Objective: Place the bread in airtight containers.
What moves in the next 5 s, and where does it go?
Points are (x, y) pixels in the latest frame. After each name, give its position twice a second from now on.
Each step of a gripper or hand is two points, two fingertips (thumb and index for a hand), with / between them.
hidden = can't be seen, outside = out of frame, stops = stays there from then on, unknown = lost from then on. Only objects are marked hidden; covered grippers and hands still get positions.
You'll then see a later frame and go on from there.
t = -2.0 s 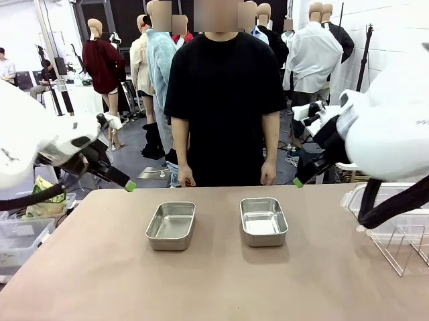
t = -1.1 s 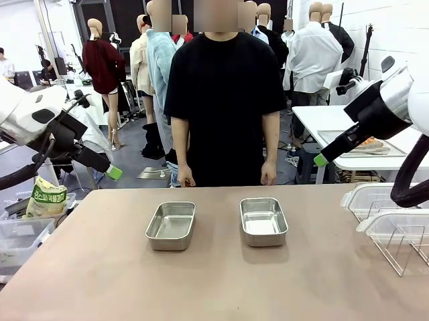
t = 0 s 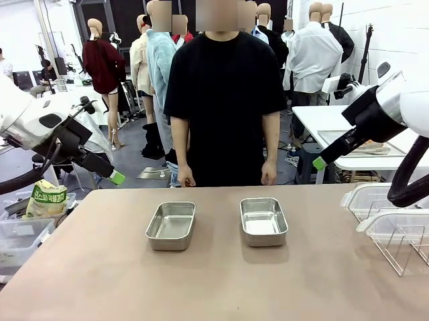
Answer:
metal baking tray: (361, 143) (361, 143) (361, 143) (361, 142) (327, 139) (260, 144) (219, 148) (210, 151) (212, 146) (222, 148) (223, 148)
golden croissant: (369, 144) (369, 144) (369, 144) (369, 142) (333, 137) (242, 142) (196, 146) (188, 149) (189, 144) (199, 147) (200, 147)
golden croissant: (363, 138) (363, 138) (363, 138) hidden (334, 131) (264, 140) (223, 145) (213, 148) (215, 142) (225, 145) (226, 145)
metal tongs: (365, 151) (365, 151) (365, 151) (365, 150) (307, 141) (217, 137) (172, 140) (162, 144) (164, 138) (175, 140) (176, 140)
hand on the left: (194, 185)/(184, 187) (275, 162)/(271, 170) (345, 155)/(341, 160) (359, 153)/(355, 159) (294, 138)/(290, 149) (214, 130)/(203, 141) (178, 132)/(164, 140) (166, 135)/(152, 144) (168, 131)/(154, 140) (178, 133)/(164, 142) (179, 133)/(165, 141)
hand on the right: (263, 183)/(269, 185) (309, 130)/(310, 138) (329, 125)/(327, 132) (334, 125)/(331, 130) (337, 122)/(340, 123) (297, 134)/(305, 137) (269, 140)/(277, 142) (256, 142)/(265, 145) (259, 136)/(267, 140) (266, 138)/(275, 141) (267, 138)/(275, 141)

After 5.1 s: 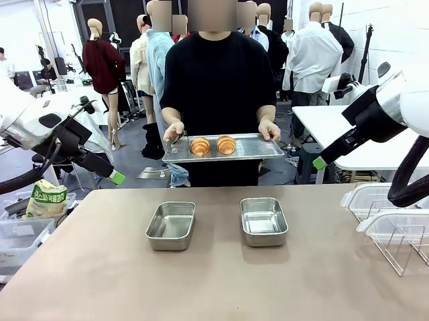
robot's left gripper: (121, 182)/(105, 173) (121, 182)/(105, 173) (121, 182)/(105, 173) (133, 186)/(115, 181) (144, 199)/(122, 197) (160, 208)/(136, 210) (159, 206)/(134, 210) (161, 207)/(136, 209) (164, 210)/(138, 213) (166, 218)/(140, 220) (168, 221)/(143, 223)
robot's right gripper: (340, 152)/(317, 165) (340, 152)/(317, 165) (340, 152)/(317, 165) (340, 152)/(317, 165) (363, 127)/(331, 144) (333, 176)/(304, 187) (329, 188)/(301, 196) (329, 187)/(299, 193) (306, 204)/(276, 204) (300, 217)/(271, 217) (301, 218)/(272, 219)

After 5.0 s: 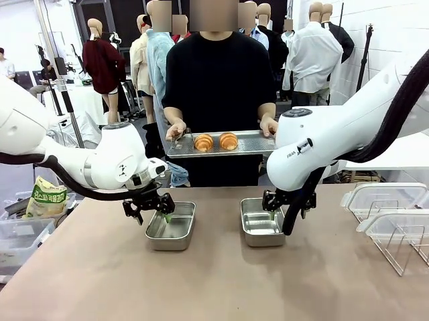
stainless steel container: (171, 226) (171, 226) (171, 226) (169, 225) (166, 222) (162, 208) (154, 193) (151, 186) stops
stainless steel container: (263, 222) (263, 222) (265, 222) (269, 221) (268, 220) (266, 211) (272, 180) (276, 175) stops
metal baking tray: (225, 144) (225, 144) (225, 144) (225, 144) (225, 144) (225, 144) (226, 144) (226, 144) (226, 145) (226, 148) (225, 153)
golden croissant: (204, 143) (204, 143) (204, 143) (204, 143) (204, 143) (204, 143) (204, 143) (204, 144) (204, 144) (204, 148) (204, 153)
hand on the left: (182, 131)/(168, 140) (182, 131)/(168, 140) (182, 131)/(168, 140) (182, 131)/(168, 140) (182, 131)/(168, 140) (182, 131)/(168, 140) (182, 131)/(168, 140) (182, 132)/(168, 140) (182, 132)/(169, 141) (186, 135)/(172, 142) (193, 136)/(178, 142)
robot's left gripper: (168, 221)/(143, 223) (168, 222)/(143, 224) (162, 226)/(146, 227) (157, 225)/(152, 226) (153, 225)/(153, 225) (148, 209)/(147, 209) (139, 196)/(138, 196) (136, 185)/(135, 185) stops
robot's right gripper: (301, 218)/(272, 219) (300, 220)/(272, 220) (296, 225)/(278, 225) (287, 224)/(285, 224) (286, 224)/(285, 224) (282, 217)/(281, 217) (292, 182)/(291, 182) (297, 180)/(295, 180) stops

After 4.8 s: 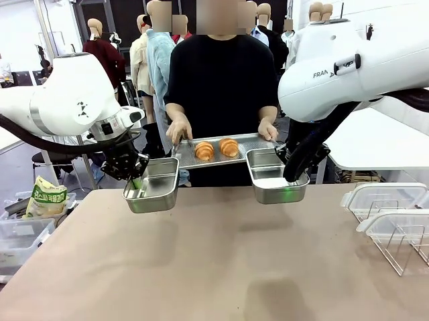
stainless steel container: (152, 185) (152, 185) (152, 185) (152, 185) (152, 185) (152, 185) (152, 185) (152, 185) (152, 185) (152, 185) (158, 196)
metal baking tray: (226, 150) (224, 156) (223, 159) (224, 159) (223, 159) (221, 158) (219, 155) (214, 154) (212, 153) (217, 149) (219, 148)
golden croissant: (204, 151) (204, 157) (203, 155) (176, 150) (164, 172) (162, 180) (161, 183) (160, 186) (160, 186) (160, 186) (165, 198)
golden croissant: (229, 147) (227, 151) (227, 154) (228, 154) (228, 156) (225, 154) (222, 151) (217, 150) (214, 148) (219, 145) (221, 144)
metal tongs: (182, 142) (192, 142) (197, 139) (173, 132) (163, 142) (170, 145) (180, 145) (188, 145) (186, 145) (191, 142) (193, 142)
hand on the left: (190, 138)/(176, 144) (196, 134)/(182, 140) (198, 130)/(187, 138) (178, 119)/(166, 126) (169, 127)/(155, 135) (175, 132)/(161, 141) (183, 136)/(169, 144) (188, 139)/(175, 146) (185, 140)/(171, 146) (191, 136)/(177, 142) (196, 134)/(182, 142)
hand on the right: (269, 139)/(275, 140) (265, 141)/(272, 141) (264, 142)/(271, 142) (266, 142)/(273, 142) (267, 142)/(273, 142) (264, 142)/(271, 142) (260, 141)/(267, 141) (255, 140)/(261, 140) (250, 139)/(256, 139) (257, 136)/(263, 136) (261, 136)/(268, 137)

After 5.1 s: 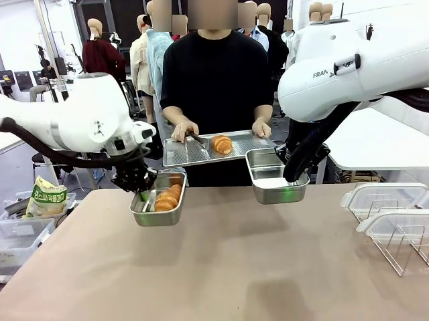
stainless steel container: (159, 199) (166, 223) (164, 227) stops
golden croissant: (166, 201) (172, 227) (171, 230) stops
robot's left gripper: (144, 198)/(143, 198) (152, 222)/(151, 222) (150, 227)/(149, 227) (153, 226)/(147, 226) (157, 219)/(139, 221) (160, 220)/(133, 221) (160, 220)/(133, 221) (160, 220)/(133, 221) (159, 206)/(132, 207) (146, 171)/(118, 168) (147, 171)/(120, 167)

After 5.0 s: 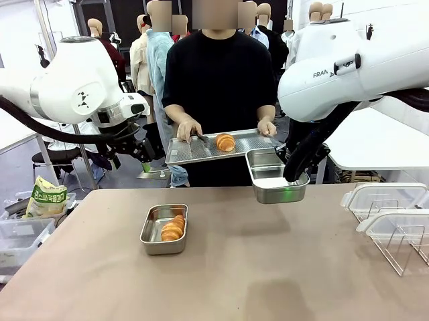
stainless steel container: (277, 176) (277, 176) (277, 176) (277, 176) (277, 176) (277, 176) (277, 176) (277, 176) (277, 176) (277, 176) (286, 181)
metal baking tray: (223, 146) (217, 151) (221, 151) (227, 151) (233, 150) (233, 150) (230, 149) (223, 145) (216, 146) (214, 140) (220, 142)
golden croissant: (225, 142) (221, 146) (234, 152) (253, 159) (271, 166) (272, 174) (271, 176) (271, 176) (271, 176) (271, 176) (281, 182)
metal tongs: (196, 140) (205, 133) (220, 133) (237, 135) (254, 137) (247, 127) (226, 110) (211, 136) (203, 138) (202, 132) (209, 132)
hand on the left: (201, 134)/(188, 141) (204, 124)/(193, 133) (217, 121)/(206, 129) (233, 119)/(222, 126) (249, 116)/(237, 124) (240, 110)/(229, 118) (217, 101)/(207, 110) (205, 130)/(195, 138) (196, 132)/(186, 140) (198, 126)/(188, 134) (206, 127)/(195, 135)
hand on the right: (266, 134)/(273, 135) (259, 136)/(266, 137) (263, 136)/(269, 136) (269, 135)/(274, 135) (275, 134)/(280, 134) (276, 134)/(281, 134) (271, 134)/(276, 134) (260, 132)/(266, 132) (248, 133)/(254, 134) (251, 128)/(257, 128) (259, 129)/(265, 129)
robot's right gripper: (297, 178)/(295, 178) (297, 178)/(295, 178) (297, 178)/(295, 178) (297, 178)/(295, 178) (297, 178)/(295, 178) (297, 178)/(295, 178) (297, 178)/(295, 178) (297, 178)/(295, 178) (297, 178)/(295, 178) (297, 178)/(295, 178) (306, 182)/(304, 182)

